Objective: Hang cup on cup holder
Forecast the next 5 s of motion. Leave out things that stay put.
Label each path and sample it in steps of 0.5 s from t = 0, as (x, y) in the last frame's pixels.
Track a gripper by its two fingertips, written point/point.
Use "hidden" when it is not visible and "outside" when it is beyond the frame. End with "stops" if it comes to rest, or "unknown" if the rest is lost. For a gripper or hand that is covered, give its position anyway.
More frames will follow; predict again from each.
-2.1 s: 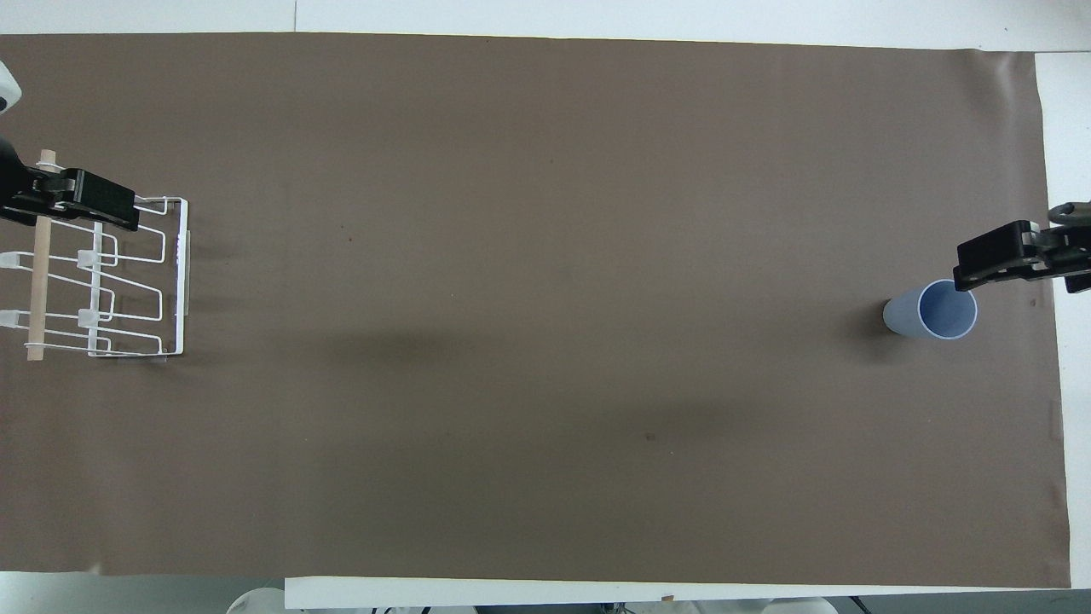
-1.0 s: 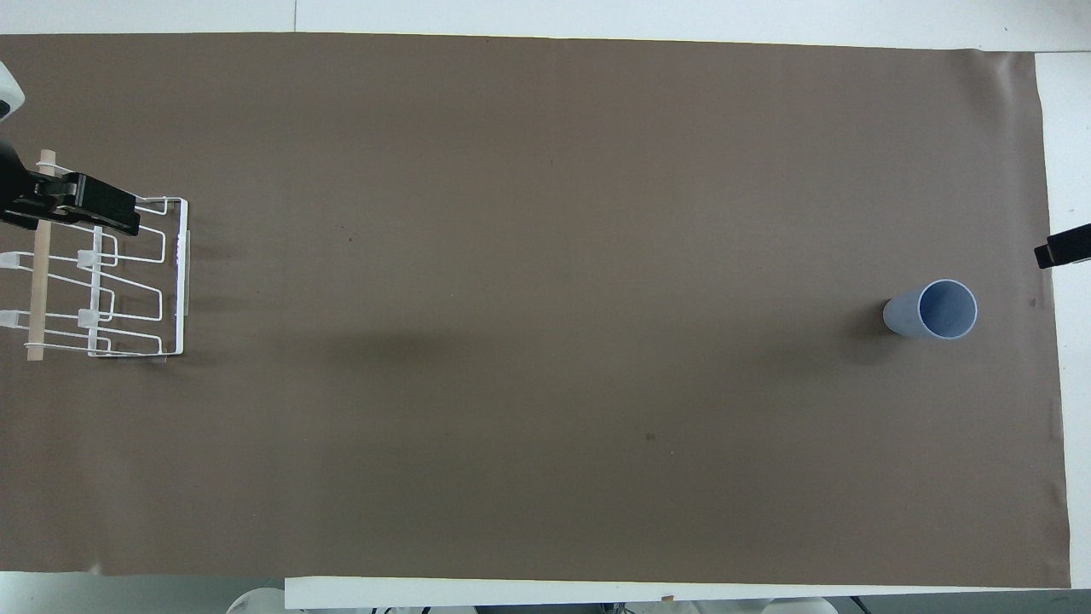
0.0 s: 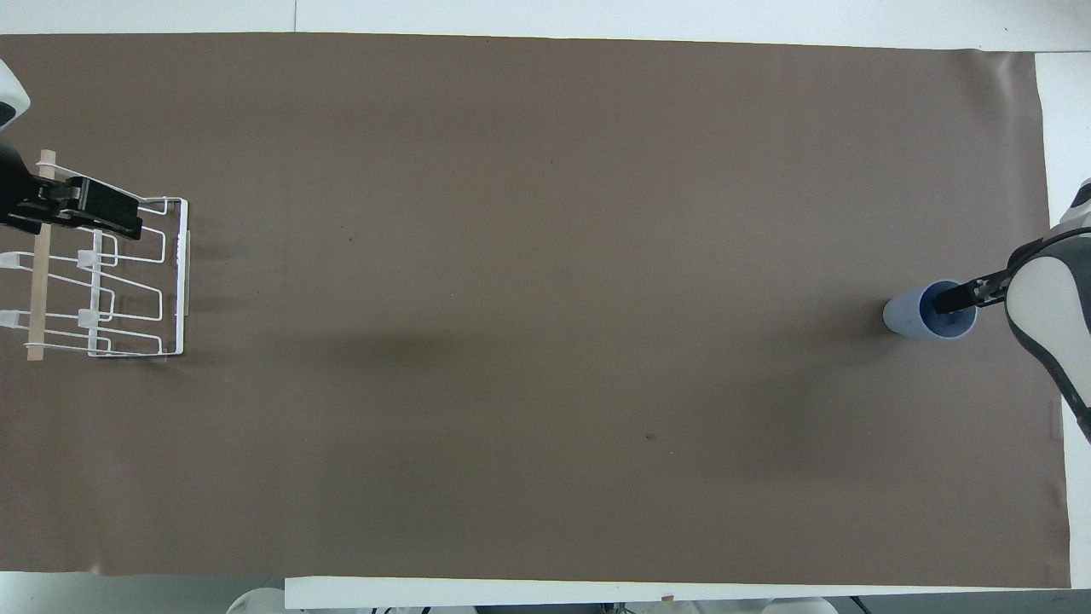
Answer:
blue plastic cup: (931, 310) (930, 312) (923, 305) (844, 279) (667, 262) (535, 269) (505, 280) (506, 280) (510, 278) (525, 283) (481, 266)
robot's left gripper: (129, 227)/(35, 222) (129, 227)/(35, 223) (129, 228)/(34, 224) (141, 239)/(45, 254) (289, 205)/(230, 278) (436, 214)/(428, 313) (464, 238)/(469, 332) (490, 232)/(499, 319) (509, 248)/(516, 316) (522, 252)/(526, 320) (482, 236)/(483, 302)
robot's right gripper: (995, 292)/(938, 306) (964, 306)/(935, 314) (954, 309)/(951, 310) (852, 281)/(849, 281) (669, 276)/(667, 274) (554, 288)/(552, 286) (535, 300)/(533, 298) (529, 303)/(527, 301) (535, 300)/(532, 298) (544, 311)/(523, 291) (732, 285)/(673, 268)

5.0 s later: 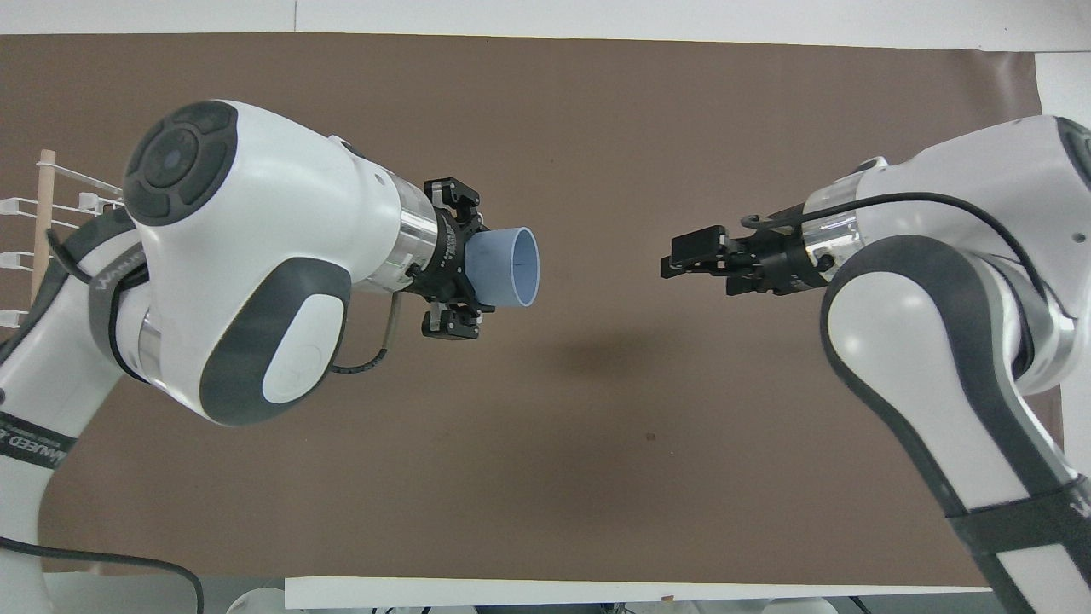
blue plastic cup: (488, 268) (370, 244) hidden (93, 178) (40, 149) (44, 169) hidden hidden (119, 217) stops
robot's left gripper: (487, 238)/(489, 304) (315, 207)/(304, 269) (184, 204)/(153, 257) (98, 157)/(64, 206) (41, 130)/(10, 182) (44, 150)/(18, 202) (59, 147)/(28, 211) (12, 123)/outside outside (138, 179)/(74, 229) (128, 205)/(39, 228)
robot's right gripper: (723, 286)/(665, 269) (886, 278)/(820, 261) (1033, 280)/(945, 271) outside/(1009, 282) outside/(1013, 275) outside/(1013, 281) outside/(1005, 283) (1071, 278)/(970, 284) outside/(995, 286) outside/(1006, 291) outside/(1005, 291)

